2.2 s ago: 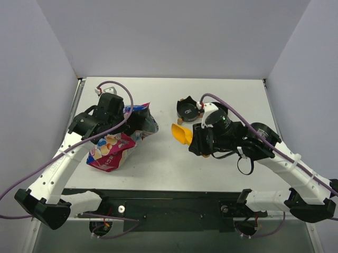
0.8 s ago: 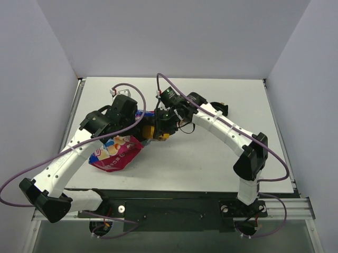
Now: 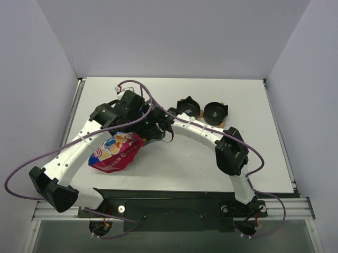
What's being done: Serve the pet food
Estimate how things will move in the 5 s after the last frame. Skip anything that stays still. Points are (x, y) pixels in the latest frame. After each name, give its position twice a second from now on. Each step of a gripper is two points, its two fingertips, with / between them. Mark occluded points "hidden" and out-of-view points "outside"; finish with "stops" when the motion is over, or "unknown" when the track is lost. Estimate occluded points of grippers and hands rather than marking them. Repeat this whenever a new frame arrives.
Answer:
yellow plastic scoop: (137, 137) hidden hidden (138, 129) (143, 132) (146, 132) (149, 129) (151, 127) (155, 126) (157, 123) (158, 123)
robot's left gripper: (136, 128)/(136, 128) (130, 130)/(130, 130) (131, 130)/(131, 130) (121, 125)/(121, 125) (114, 124)/(114, 124) (116, 124)/(116, 124) (118, 125)/(118, 125) (117, 124)/(117, 124) (116, 121)/(116, 121) (119, 121)/(119, 121) (119, 121)/(119, 121)
robot's right gripper: (132, 141)/(134, 141) (122, 142)/(124, 142) (125, 139)/(127, 140) (134, 134)/(136, 135) (145, 136)/(146, 137) (151, 136)/(152, 137) (151, 132)/(153, 133) (157, 130)/(158, 131) (163, 131)/(164, 133) (164, 128)/(165, 130) (166, 129)/(166, 130)

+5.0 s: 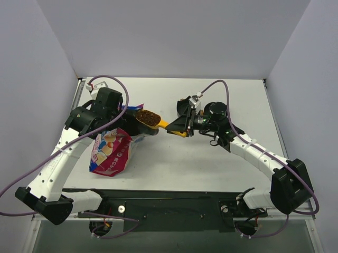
yellow plastic scoop: (158, 123) (151, 128) (152, 126) (161, 123) (169, 117) (186, 105) (196, 112) (198, 120) (200, 123) (200, 120) (201, 117)
robot's right gripper: (166, 129)/(166, 131) (158, 134)/(158, 135) (159, 133)/(160, 135) (170, 130)/(170, 132) (178, 126)/(178, 127) (192, 113)/(192, 115) (200, 119)/(200, 120) (201, 125)/(201, 127) (201, 128)/(202, 129) (201, 124)/(202, 125) (200, 120)/(201, 122)

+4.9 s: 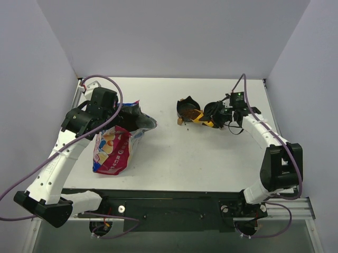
pink and blue pet food bag: (120, 137) (121, 137) (122, 137) (123, 138) (125, 139) (126, 141) (127, 142) (127, 142) (125, 141) stops
yellow plastic scoop: (201, 118) (203, 113) (202, 110) (201, 108) (195, 118) (162, 128) (154, 134) (147, 131) (149, 125) stops
robot's left gripper: (116, 119)/(116, 119) (117, 119)/(117, 119) (120, 120)/(120, 120) (125, 122)/(125, 122) (132, 123)/(132, 123) (137, 126)/(137, 126) (141, 128)/(141, 128) (137, 127)/(137, 127) (129, 124)/(129, 124) (126, 123)/(126, 123) (126, 123)/(126, 123)
robot's right gripper: (200, 121)/(201, 123) (200, 116)/(201, 117) (196, 111)/(199, 112) (198, 110)/(201, 111) (196, 124)/(199, 124) (165, 132)/(168, 133) (150, 142)/(152, 141) (139, 137)/(140, 138) (151, 132)/(153, 133) (154, 135)/(155, 136) (153, 128)/(154, 130)

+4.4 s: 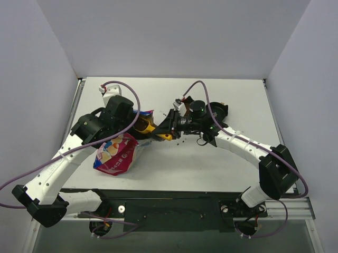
yellow plastic scoop: (149, 129) (150, 127) (149, 127) (148, 130) (156, 131) (162, 126) (170, 118) (200, 114) (219, 121) (222, 127) (224, 126)
robot's left gripper: (126, 123)/(126, 123) (126, 123)/(126, 123) (125, 122)/(125, 122) (120, 121)/(120, 121) (118, 119)/(118, 119) (117, 118)/(117, 118) (117, 117)/(117, 117) (118, 118)/(118, 118) stops
robot's right gripper: (153, 134)/(154, 135) (154, 130)/(155, 132) (148, 129)/(149, 130) (152, 135)/(153, 137) (164, 139)/(164, 141) (176, 137)/(176, 138) (176, 129)/(175, 130) (206, 117)/(206, 119) (221, 127)/(221, 129) (221, 133)/(221, 135) (223, 129)/(223, 132)

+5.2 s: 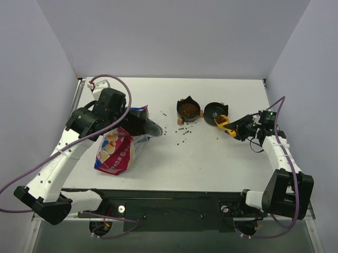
pink and blue pet food bag: (123, 139) (123, 139) (123, 139) (123, 139) (123, 139) (124, 140) (125, 142) (125, 144) (125, 144) (129, 146) (153, 154)
yellow plastic scoop: (224, 125) (224, 121) (225, 119) (230, 124) (250, 149) (248, 166) (249, 170) (246, 164) (242, 159) (247, 165) (247, 169)
robot's left gripper: (119, 119)/(119, 119) (119, 119)/(119, 119) (119, 119)/(119, 119) (119, 119)/(119, 119) (120, 119)/(120, 119) (121, 120)/(121, 120) (123, 123)/(123, 123) (123, 125)/(123, 125) (124, 126)/(124, 126) (127, 128)/(127, 128) (146, 136)/(146, 136)
robot's right gripper: (224, 127)/(225, 130) (223, 121)/(224, 123) (224, 116)/(225, 119) (224, 118)/(226, 120) (245, 148)/(248, 150) (238, 154)/(251, 159) (158, 124)/(173, 119) (149, 128)/(159, 126) (146, 131)/(158, 128) (154, 133)/(154, 133) (170, 130)/(170, 130)

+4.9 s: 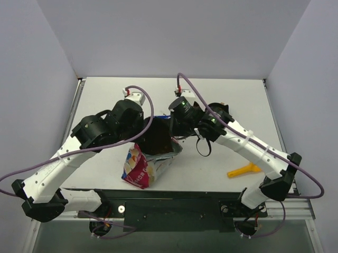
pink and blue pet food bag: (151, 153) (168, 162) (166, 155) (166, 155) (168, 154) (165, 155) (166, 157) (167, 155) (168, 155) (169, 155) (172, 150)
yellow plastic scoop: (248, 169) (245, 165) (242, 161) stops
robot's left gripper: (144, 134)/(144, 134) (158, 144)/(159, 144) (157, 131)/(157, 131) (158, 129)/(158, 129) (160, 129)/(160, 129) (166, 128)/(180, 130) (171, 134)/(181, 138) (166, 137)/(182, 142) (154, 146)/(170, 152) (152, 150)/(162, 153) (151, 133)/(151, 133)
robot's right gripper: (168, 130)/(168, 130) (171, 129)/(171, 129) (170, 122)/(170, 122) (166, 123)/(178, 124) (211, 150)/(219, 150) (181, 147)/(184, 147) (175, 138)/(175, 138) (183, 128)/(195, 125) (174, 126)/(183, 117) (183, 120)/(183, 120) (197, 130)/(197, 130)

